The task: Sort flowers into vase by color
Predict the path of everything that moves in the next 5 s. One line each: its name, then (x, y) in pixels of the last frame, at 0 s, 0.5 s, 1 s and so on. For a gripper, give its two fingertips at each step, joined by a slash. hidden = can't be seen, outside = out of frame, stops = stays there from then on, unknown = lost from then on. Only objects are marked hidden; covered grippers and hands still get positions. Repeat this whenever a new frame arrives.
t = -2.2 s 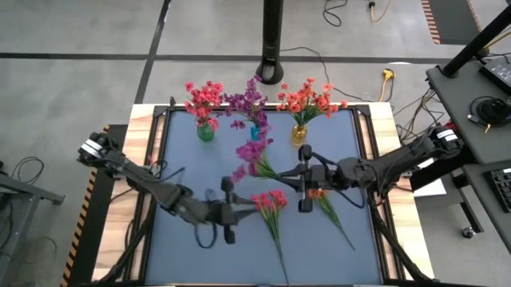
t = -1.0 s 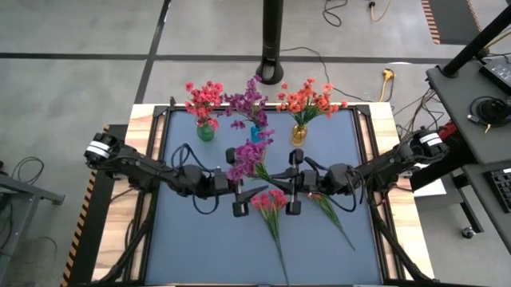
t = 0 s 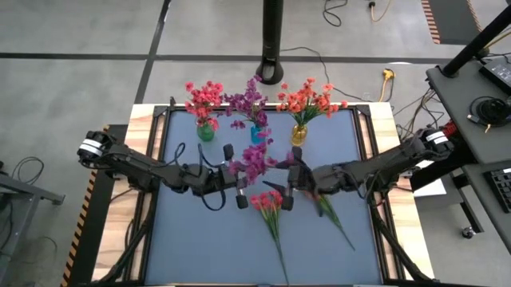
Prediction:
purple flower bunch: (255, 163) (256, 161) (252, 161) (255, 146) (253, 134) (250, 121) (249, 113) (249, 106) stops
robot's left gripper: (265, 168)/(265, 169) (265, 167)/(265, 168) (260, 167)/(261, 172) (239, 160)/(242, 172) (221, 160)/(224, 170) (208, 145)/(213, 154) stops
robot's right gripper: (263, 180)/(265, 166) (255, 177)/(258, 166) (256, 173)/(256, 173) (257, 160)/(257, 160) (251, 145)/(251, 144) (238, 135)/(238, 135) (242, 121)/(242, 121) (244, 118)/(244, 118) (246, 112)/(246, 112) stops

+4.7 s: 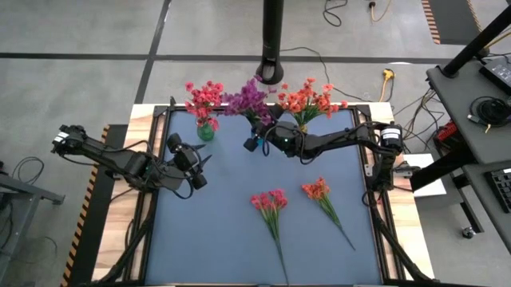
purple flower bunch: (251, 104) (251, 105) (251, 106) (251, 108) (251, 109) (250, 110) (250, 112) (250, 114) (251, 117) stops
robot's left gripper: (205, 146)/(211, 154) (205, 146)/(211, 154) (205, 146)/(211, 154) (205, 146)/(211, 154) (205, 146)/(211, 154) (205, 146)/(211, 154) (205, 146)/(211, 154) (205, 146)/(211, 154) (205, 146)/(211, 155) (210, 157)/(214, 166) (213, 170)/(216, 179)
robot's right gripper: (246, 115)/(246, 114) (247, 116)/(247, 116) (248, 117)/(248, 117) (248, 118)/(249, 118) (249, 119)/(249, 119) (250, 120)/(250, 120) (251, 122)/(251, 121) (250, 128)/(254, 121) (254, 137)/(261, 126) (259, 152)/(265, 140) (269, 184)/(273, 173)

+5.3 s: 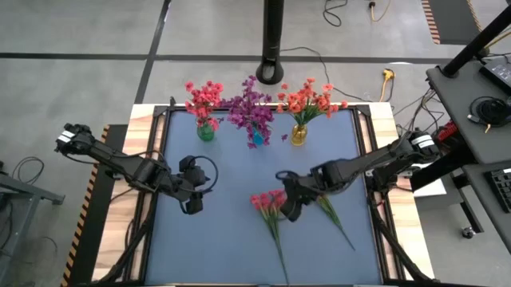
pink flower bunch: (271, 217) (271, 217) (271, 217) (266, 218) (254, 213) (240, 203) (226, 192) (231, 203) (232, 210) (224, 193) (216, 176)
robot's left gripper: (210, 180)/(212, 189) (211, 186)/(213, 195) (211, 207)/(213, 217) (216, 217)/(218, 226) (217, 216)/(219, 226) (208, 227)/(208, 238) (210, 206)/(214, 218) (232, 201)/(237, 217) (240, 204)/(242, 215) (240, 205)/(240, 206) (226, 180)/(226, 180)
robot's right gripper: (284, 208)/(291, 200) (289, 229)/(297, 221) (275, 237)/(282, 227) (273, 236)/(277, 230) (273, 232)/(274, 232) (256, 215)/(256, 215) (238, 199)/(238, 199) (235, 211)/(235, 210) (235, 211)/(235, 211) (235, 213)/(233, 205) (250, 198)/(250, 186)

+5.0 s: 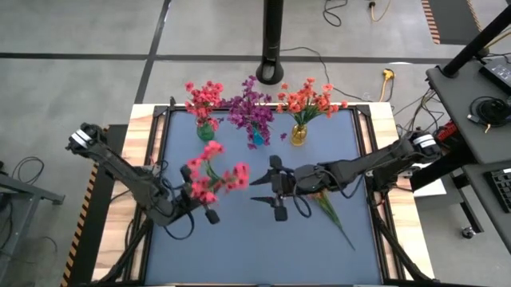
pink flower bunch: (216, 176) (191, 116) (166, 98) (163, 102) (168, 96) (176, 92) (184, 92) (188, 91) (191, 95) stops
robot's left gripper: (226, 180)/(226, 180) (205, 133)/(205, 133) (186, 111)/(186, 111) (183, 111)/(183, 111) (184, 104)/(184, 104) (190, 104)/(190, 104) (194, 106)/(194, 106) (193, 106)/(195, 107) (188, 110)/(195, 113) (181, 111)/(193, 117) (173, 119)/(187, 127)
robot's right gripper: (250, 198)/(250, 186) (250, 197)/(250, 185) (247, 182)/(248, 171) stops

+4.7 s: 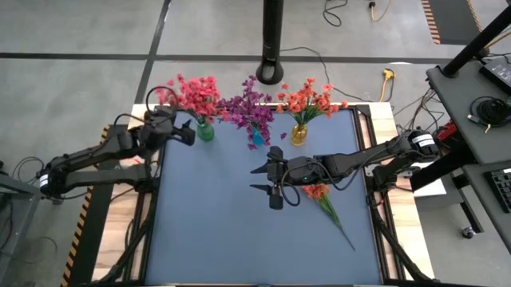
orange flower bunch: (324, 203) (324, 203) (324, 203) (324, 203) (324, 203) (324, 203) (323, 204) (320, 205) (306, 197) (285, 182) (297, 156)
robot's left gripper: (176, 112)/(190, 119) (176, 124)/(188, 132) (188, 147)/(197, 158) (197, 168)/(205, 181) (202, 180)/(209, 195) (203, 184)/(211, 198) stops
robot's right gripper: (250, 185)/(251, 173) (254, 186)/(254, 175) (285, 198)/(287, 188) (319, 197)/(325, 189) (326, 207)/(337, 194) (322, 215)/(333, 204) (324, 212)/(332, 205) (325, 210)/(327, 208) (310, 203)/(310, 202) (283, 189)/(283, 188) (285, 159)/(285, 158)

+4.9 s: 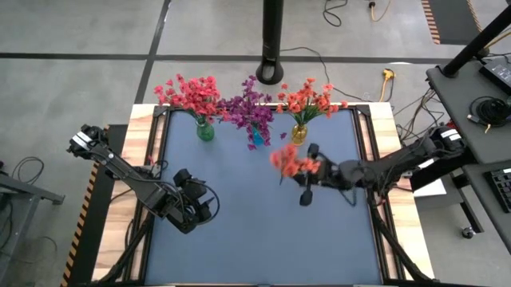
orange flower bunch: (291, 163) (317, 125) (325, 110) (322, 109) (318, 108) (315, 109) (312, 111) (310, 114) (306, 117) stops
robot's left gripper: (206, 183)/(213, 197) (206, 182)/(214, 196) (206, 181)/(214, 195) (206, 179)/(215, 193) (206, 179)/(215, 193) (206, 179)/(215, 193) (206, 179)/(215, 193) (207, 179)/(215, 193) (205, 192)/(211, 207) (199, 201)/(204, 218) (247, 211)/(247, 230)
robot's right gripper: (280, 171)/(280, 170) (312, 125)/(313, 124) (317, 107)/(318, 106) (311, 108)/(312, 107) (309, 109)/(310, 108) (305, 112)/(305, 111) (301, 115)/(307, 111) (300, 123)/(311, 114) (304, 131)/(317, 120) (307, 154)/(315, 138) (316, 177)/(318, 157)

